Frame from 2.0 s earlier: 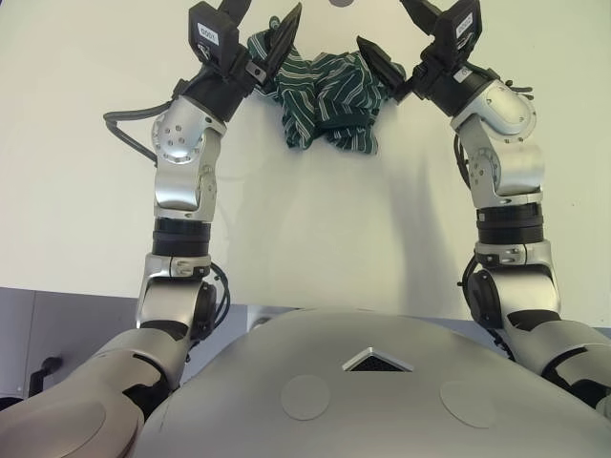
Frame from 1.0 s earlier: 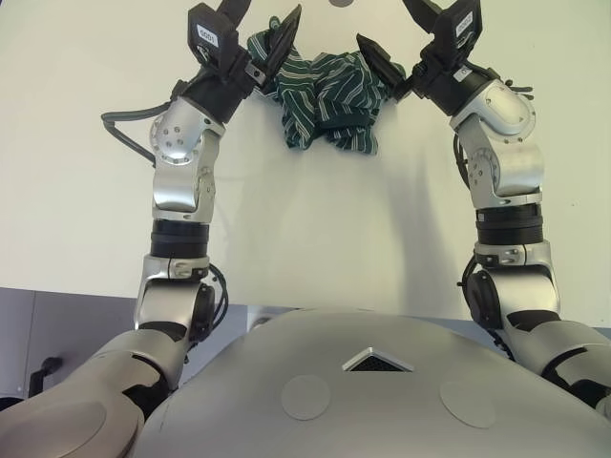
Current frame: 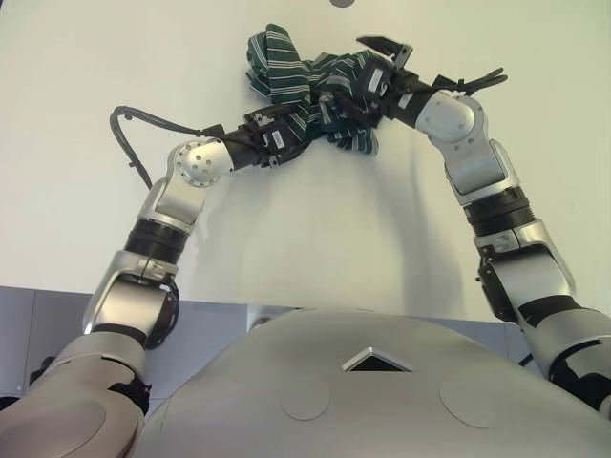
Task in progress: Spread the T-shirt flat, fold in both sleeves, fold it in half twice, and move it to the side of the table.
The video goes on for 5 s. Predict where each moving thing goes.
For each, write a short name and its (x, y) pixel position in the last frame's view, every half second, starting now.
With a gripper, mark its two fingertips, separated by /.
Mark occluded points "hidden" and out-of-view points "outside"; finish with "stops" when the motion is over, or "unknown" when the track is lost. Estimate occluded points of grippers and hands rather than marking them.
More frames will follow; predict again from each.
green striped T-shirt: (323, 90) (331, 91) (328, 93) (327, 93) (327, 93) (327, 94) (325, 95) (328, 89) (318, 55) (456, 48) (444, 46)
left gripper: (302, 103)/(313, 138) (277, 100)/(294, 136) (237, 49)/(267, 65) (285, 133)/(296, 173) (257, 120)/(266, 154) (250, 123)/(256, 146) (256, 136)/(259, 147) (231, 72)/(232, 77) outside outside (340, 90)/(342, 94)
right gripper: (357, 39)/(333, 94) (454, 44)/(424, 94) (420, 52)/(397, 111) (379, 121)/(375, 165) (392, 135)/(388, 151) (397, 137)/(393, 142) (396, 131)/(393, 136) (416, 96)/(414, 101) outside outside outside

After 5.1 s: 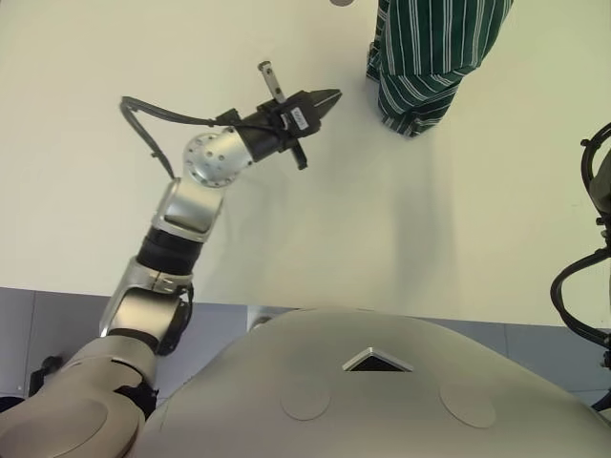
green striped T-shirt: (432, 46) (401, 33) (347, 21) (350, 25) (349, 26) (348, 26) (352, 25) (353, 23) (312, 20) (303, 19) (311, 15)
left gripper: (340, 90)/(342, 94) outside outside (352, 5)/(378, 11) (347, 12)/(374, 26) (356, 14)/(373, 23) outside outside outside outside outside

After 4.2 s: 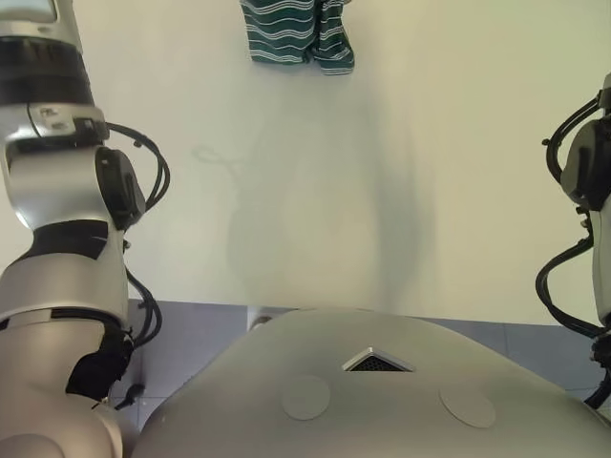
green striped T-shirt: (298, 21) (306, 17) (314, 13) (323, 10) (322, 11) (323, 20) (324, 35) (326, 49) (330, 137) (332, 190) (331, 180)
left gripper: outside outside outside outside outside outside outside (252, 90)/(252, 95) (253, 209)/(253, 215) (231, 272)/(228, 294) (230, 183)/(232, 201)
right gripper: outside outside outside outside outside outside outside (401, 67)/(402, 73) (409, 182)/(411, 189) (429, 235)/(435, 261) (442, 197)/(445, 220)

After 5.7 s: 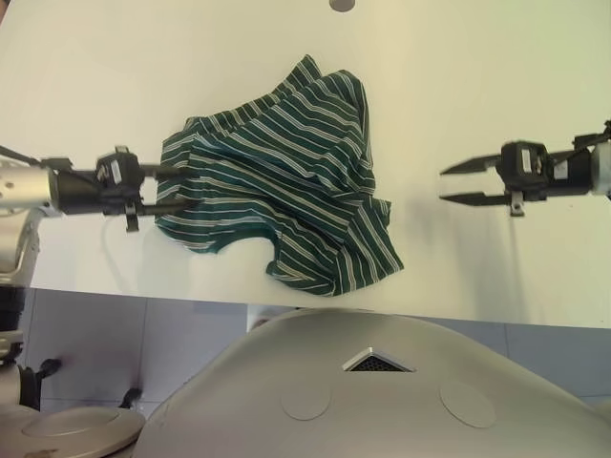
green striped T-shirt: (288, 186) (288, 186) (291, 188) (290, 189) (289, 188) (289, 184) (289, 181) (286, 177) (284, 174) (282, 167) (286, 160)
left gripper: (199, 172)/(198, 203) (334, 188)/(336, 219) (353, 228)/(352, 239) (309, 101)/(315, 104) (269, 12)/(281, 14) (260, 42)/(270, 48) (252, 72)/(260, 82) (214, 0)/(235, 13) (232, 67)/(238, 78) (222, 66)/(228, 76) (223, 65)/(229, 74)
right gripper: (440, 173)/(439, 198) (362, 98)/(355, 125) (327, 20)/(325, 37) (321, 89)/(320, 111) (325, 152)/(324, 179) (335, 150)/(333, 179) (344, 149)/(342, 178) (354, 62)/(347, 93) (368, 70)/(361, 95) (358, 60)/(353, 86) (434, 55)/(431, 65)

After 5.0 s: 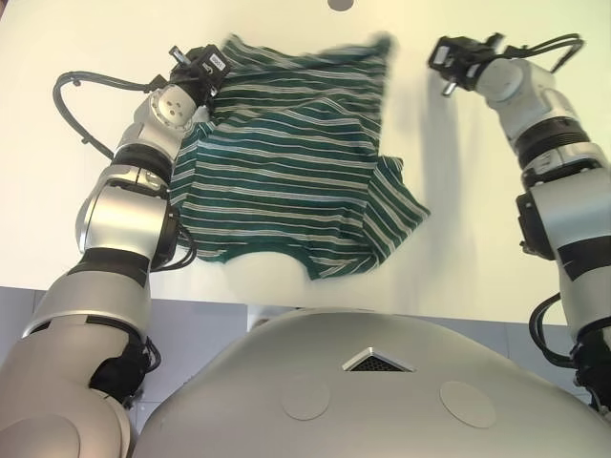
green striped T-shirt: (286, 160) (277, 148) (315, 130) (311, 135) (315, 158) (315, 196) (315, 196) (305, 185) (305, 185) (315, 145) (328, 127)
left gripper: (223, 65)/(229, 74) (185, 61)/(191, 73) outside (221, 6)/(242, 34) (288, 208)/(291, 229) (272, 103)/(282, 139) (251, 67)/(270, 79) (232, 59)/(244, 68) (239, 0)/(264, 9) (259, 59)/(276, 73) (223, 35)/(244, 43)
right gripper: (434, 55)/(431, 65) (374, 0)/(361, 31) (368, 59)/(360, 84) (407, 4)/(397, 46) (395, 206)/(397, 231) (409, 96)/(403, 130) (366, 120)/(362, 145) (365, 116)/(360, 139) (381, 0)/(366, 30) (385, 54)/(374, 78) (393, 70)/(383, 94)

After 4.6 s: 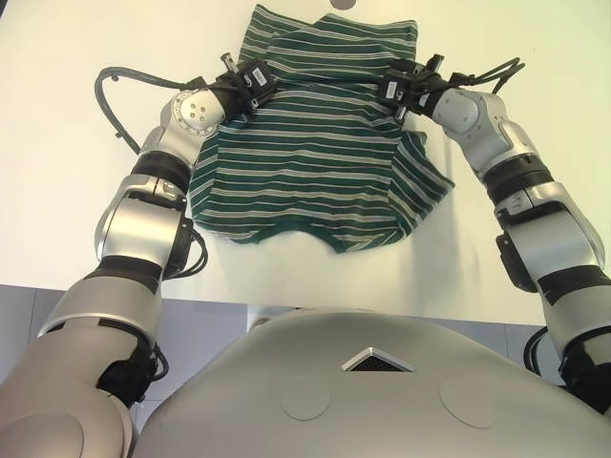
green striped T-shirt: (317, 137) (331, 124) (345, 123) (359, 139) (359, 139) (361, 138) (363, 136) (358, 148) (348, 154) stops
left gripper: (263, 71)/(278, 86) (213, 26)/(235, 32) (186, 11)/(212, 16) (193, 40)/(216, 57) (224, 120)/(235, 146) (206, 133)/(217, 156) (188, 145)/(199, 166) (261, 110)/(272, 135) (245, 115)/(252, 142) (182, 76)/(200, 105) (202, 176)/(202, 194)
right gripper: (386, 65)/(376, 88) (395, 71)/(384, 96) (408, 109)/(400, 136) (427, 196)/(427, 223) (357, 100)/(347, 131) (356, 125)/(349, 153) (354, 150)/(350, 175) (348, 154)/(343, 179) (380, 88)/(365, 111) (421, 60)/(403, 84) (428, 79)/(411, 101)

